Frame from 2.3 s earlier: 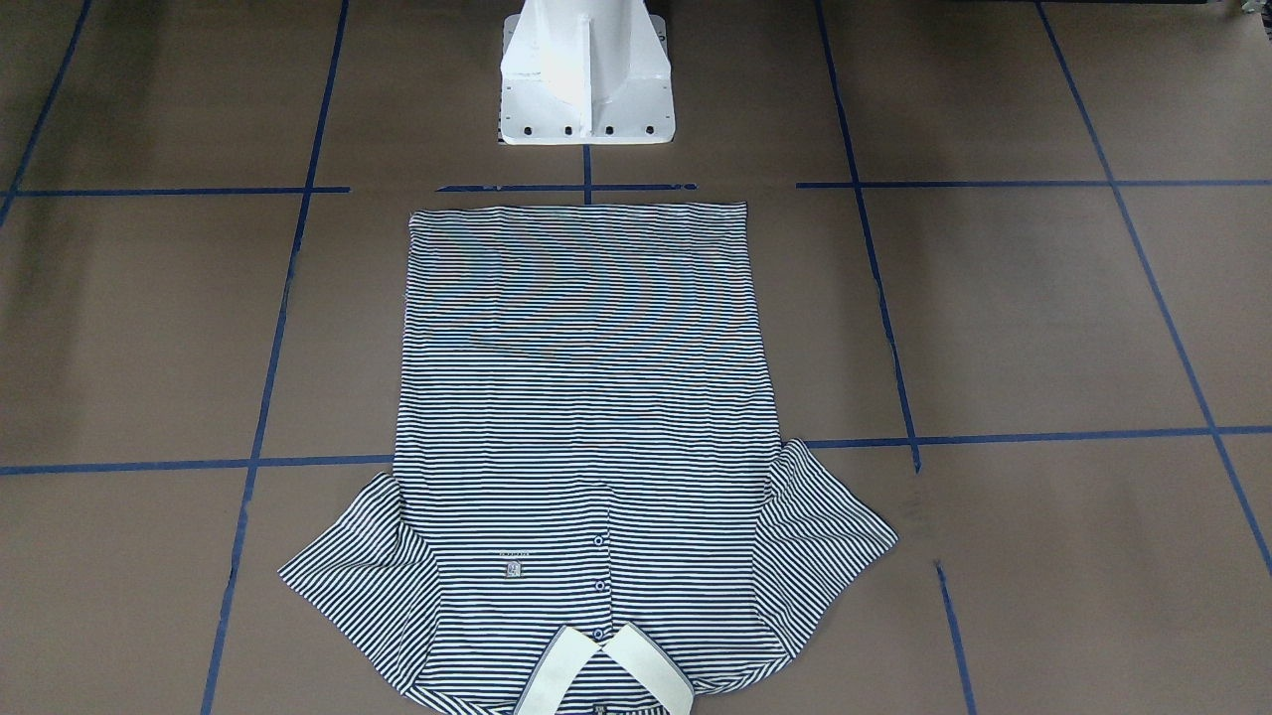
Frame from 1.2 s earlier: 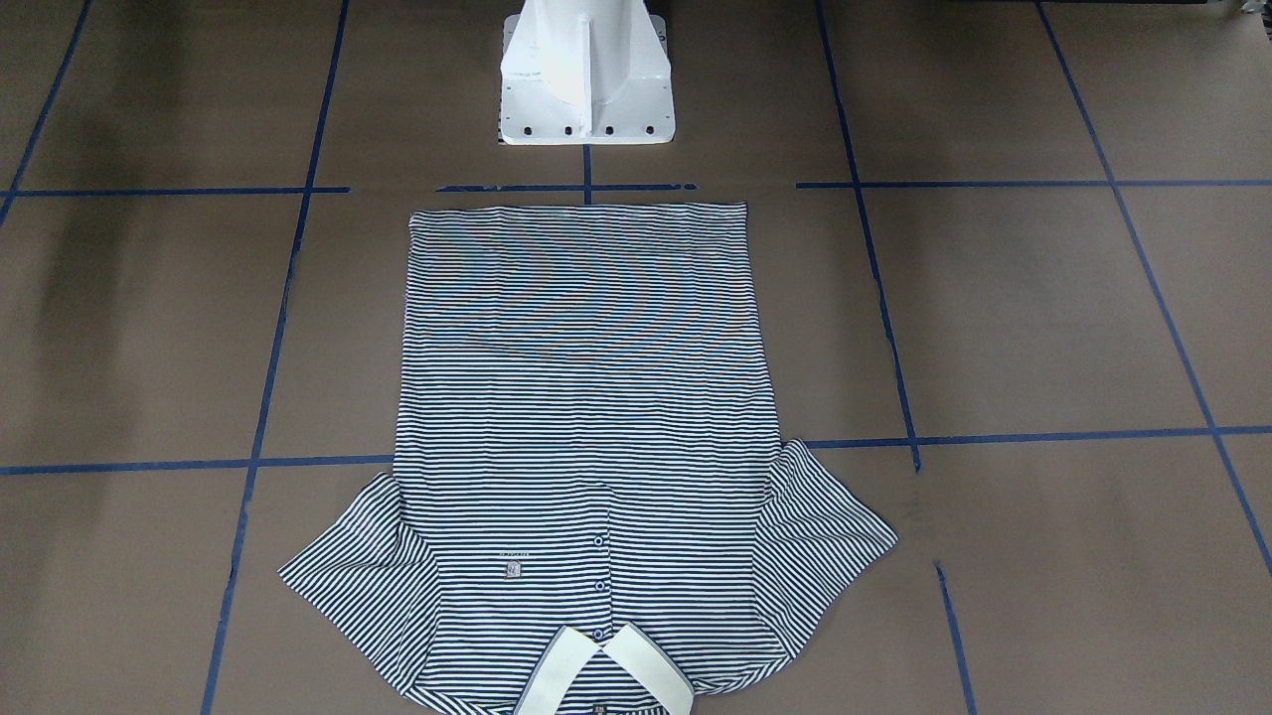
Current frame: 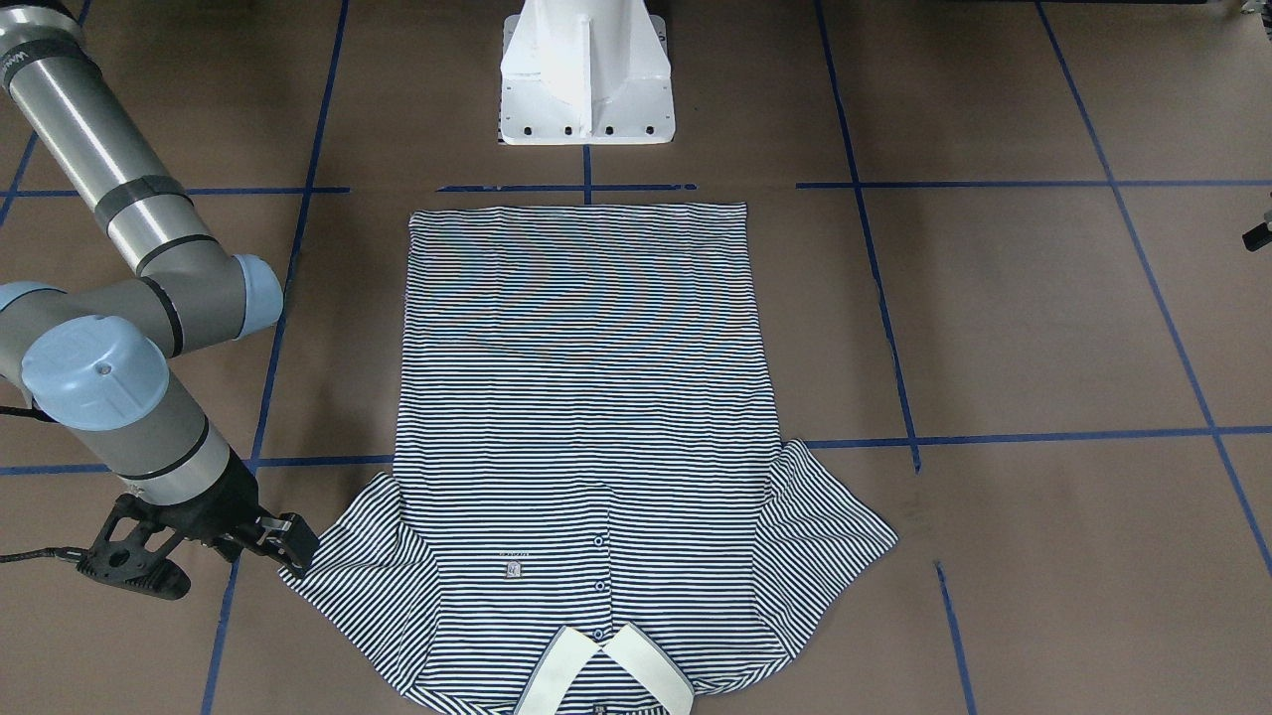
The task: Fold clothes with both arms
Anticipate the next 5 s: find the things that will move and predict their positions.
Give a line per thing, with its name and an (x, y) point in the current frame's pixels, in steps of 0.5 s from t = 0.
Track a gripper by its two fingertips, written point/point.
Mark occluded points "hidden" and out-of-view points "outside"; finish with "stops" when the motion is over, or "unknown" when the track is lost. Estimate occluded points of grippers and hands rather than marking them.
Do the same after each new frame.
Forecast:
robot's left gripper: outside/(1250, 250) outside/(1248, 251) outside/(1247, 251) outside/(1247, 251) outside/(1247, 250) outside/(1247, 250) outside/(1245, 251) (1261, 345)/(1186, 310) (1041, 442)/(964, 432) (956, 510)/(886, 515) (938, 534)/(878, 541)
robot's right gripper: (305, 571)/(240, 556) (308, 584)/(250, 570) (305, 583)/(258, 571) (288, 580)/(287, 580) (329, 582)/(329, 582) (433, 563)/(432, 563) (478, 579)/(478, 579) (473, 597)/(460, 594) (477, 575)/(404, 563) (423, 522)/(348, 513) (413, 518)/(337, 510)

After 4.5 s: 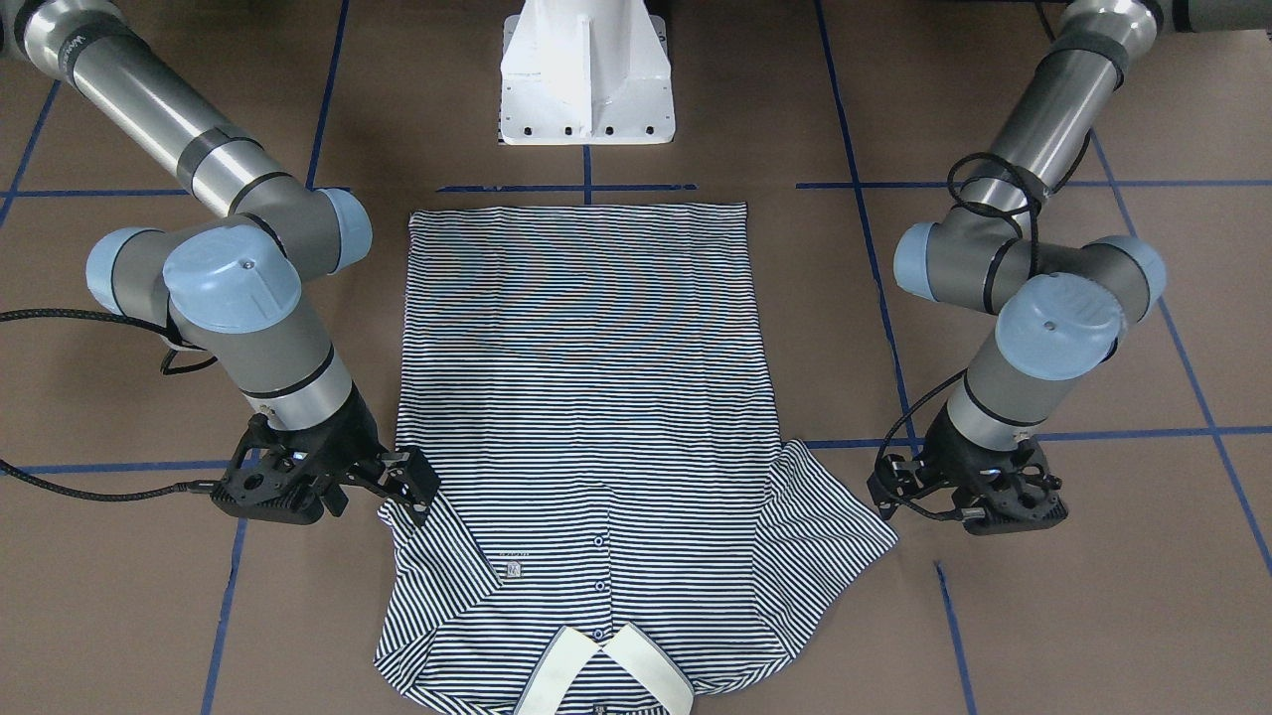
robot's left gripper: (956, 511)/(885, 516) (937, 534)/(878, 541) (920, 543)/(873, 549) (902, 540)/(863, 544) (869, 544)/(868, 545) (798, 531)/(797, 531) (716, 511)/(715, 512) (703, 538)/(701, 539) (715, 522)/(670, 531) (717, 438)/(669, 439) (745, 386)/(699, 383)
robot's right gripper: (423, 522)/(348, 513) (413, 518)/(337, 510) (406, 524)/(330, 514) (400, 525)/(324, 516) (394, 525)/(319, 514) (387, 524)/(313, 513) (379, 523)/(306, 512) (375, 522)/(302, 511) (380, 507)/(308, 496) (447, 356)/(389, 344) (477, 214)/(429, 197)

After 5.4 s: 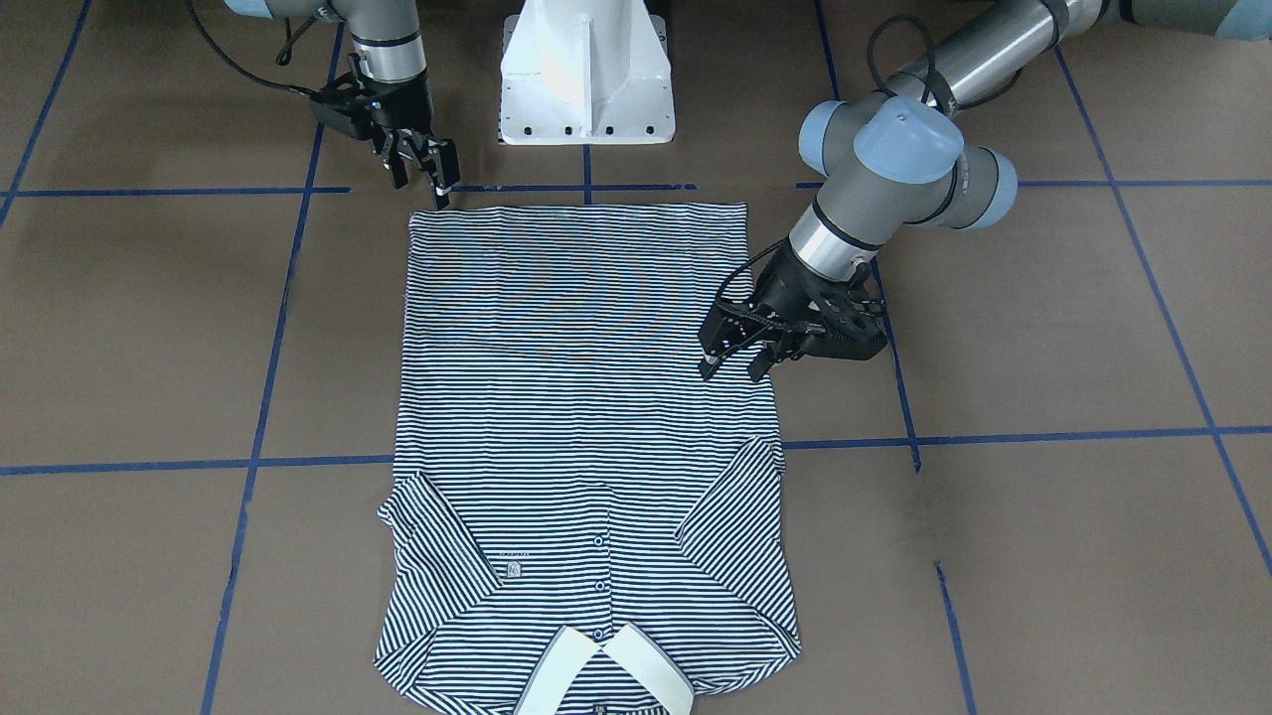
robot's left gripper: (748, 382)/(702, 378) (749, 383)/(703, 379) (751, 384)/(705, 381) (752, 385)/(706, 382) (751, 384)/(706, 382) (745, 378)/(698, 375) (747, 309)/(705, 303) (757, 247)/(717, 247) (761, 228)/(725, 231) (754, 218)/(725, 221) (748, 214)/(726, 216)
robot's right gripper: (444, 208)/(405, 189) (439, 217)/(403, 198) (434, 224)/(401, 206) (435, 226)/(408, 212) (432, 226)/(413, 216) (432, 219)/(432, 218) stops

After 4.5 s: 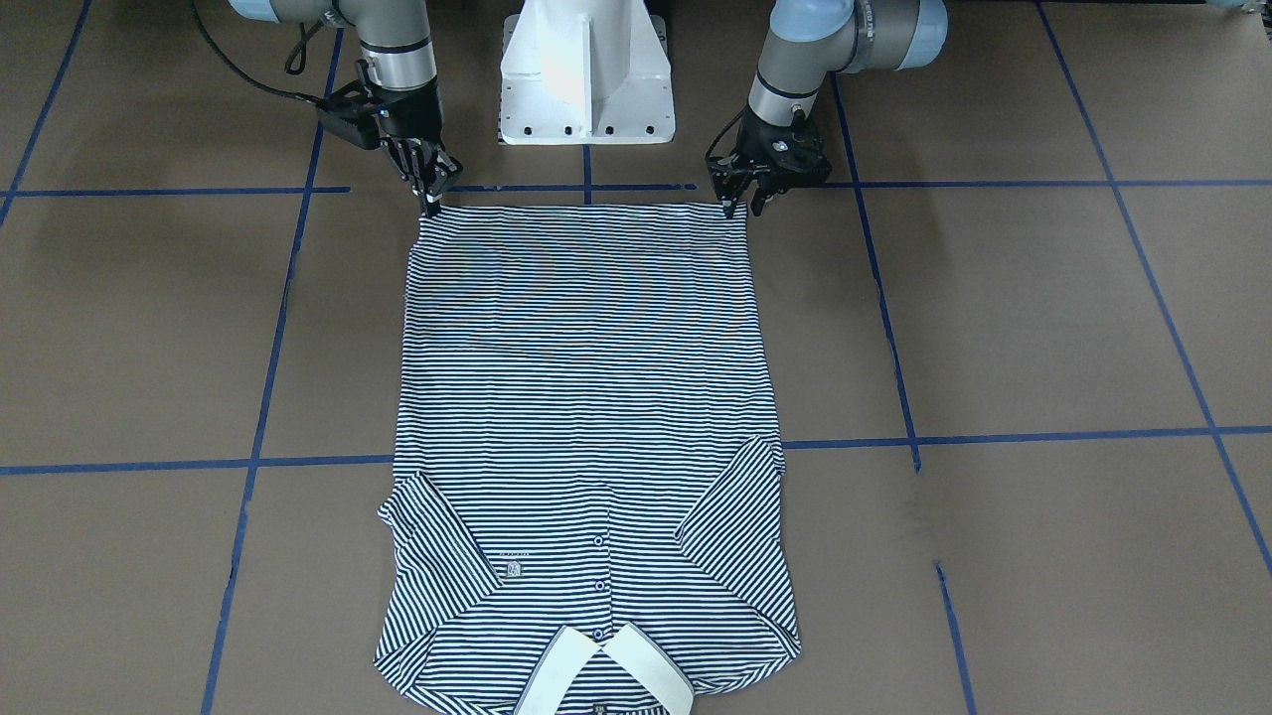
striped polo shirt: (586, 479) (586, 479) (584, 463) (580, 430) (575, 398) (576, 416) (577, 448) (578, 477) stops
robot's left gripper: (754, 218)/(725, 221) (748, 214)/(726, 215) (732, 206)/(730, 207) (716, 163)/(715, 163) (709, 118)/(709, 118) (703, 214)/(702, 214) (743, 375)/(742, 375) (779, 495)/(778, 495) (789, 531)/(788, 531) (784, 536)/(784, 536) (768, 526)/(768, 526)
robot's right gripper: (434, 216)/(433, 216) (434, 216)/(434, 216) (435, 216)/(434, 216) (432, 168)/(432, 168) (414, 123)/(414, 122) (418, 198)/(418, 198) (399, 358)/(398, 357) (393, 512)/(392, 512) (388, 559)/(387, 558) (384, 564)/(383, 564) (387, 535)/(387, 534)

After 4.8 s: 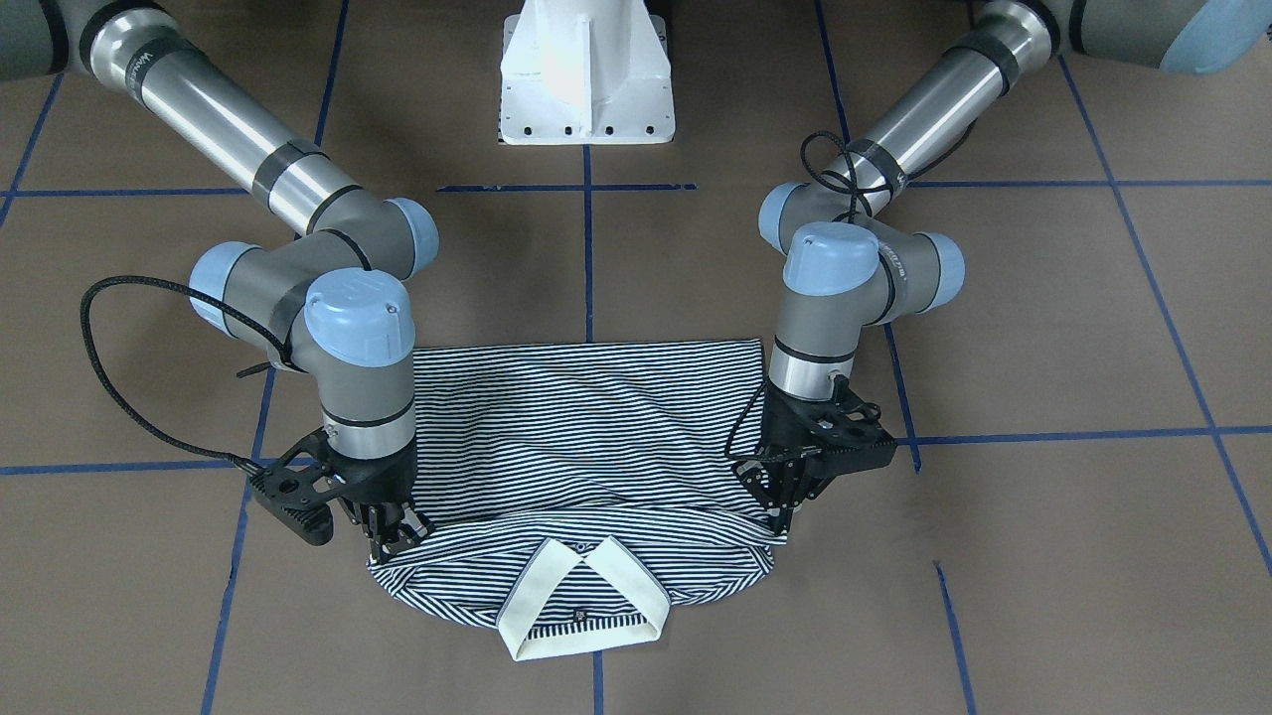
robot's left gripper: (776, 535)/(775, 535) (773, 491)/(772, 491) (779, 469)/(778, 469) (784, 504)/(784, 504) (793, 529)/(792, 529) (789, 544)/(788, 544) (786, 546)/(783, 547) (789, 540)/(776, 542) (784, 501)/(768, 502) stops
robot's right gripper: (387, 557)/(386, 557) (380, 481)/(379, 481) (377, 452)/(376, 451) (368, 507)/(367, 506) (372, 541)/(371, 541) (372, 553)/(370, 551) (385, 565)/(365, 550) (384, 548)/(353, 526) (386, 418)/(352, 395) (406, 371)/(372, 349) (417, 368)/(383, 346)

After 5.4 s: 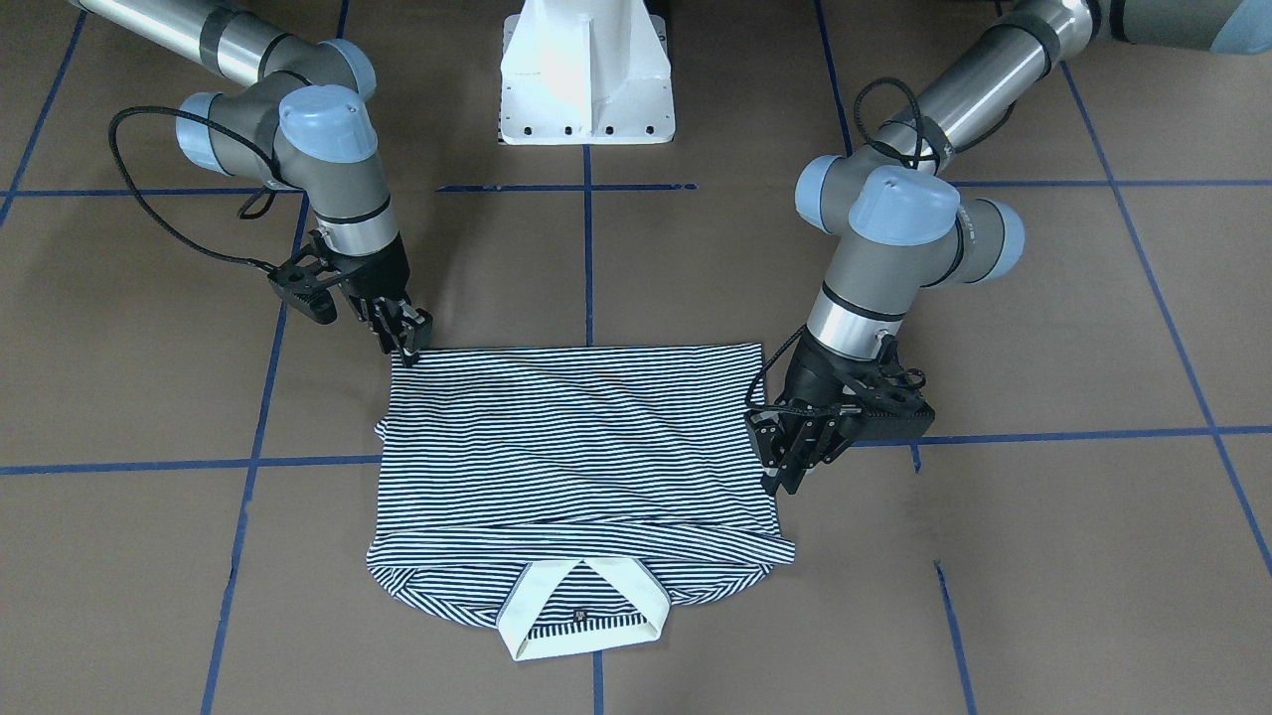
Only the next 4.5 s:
striped polo shirt: (576, 487) (547, 417) (518, 347) (489, 276) (489, 276) (489, 276) (489, 276) (499, 282) (525, 297) (550, 313)
robot's left gripper: (785, 495)/(766, 496) (784, 495)/(765, 495) (775, 489)/(756, 489) (737, 443)/(710, 440) (708, 331)/(683, 328) (704, 275)/(673, 277) (698, 264)/(668, 268) (701, 267)/(673, 271) (697, 278)/(696, 279) (740, 338)/(739, 338)
robot's right gripper: (415, 366)/(391, 351) (412, 350)/(411, 349) (423, 221)/(422, 220) (430, 93)/(425, 91) (442, 114)/(406, 97) (446, 193)/(398, 169) (446, 220)/(398, 195) stops

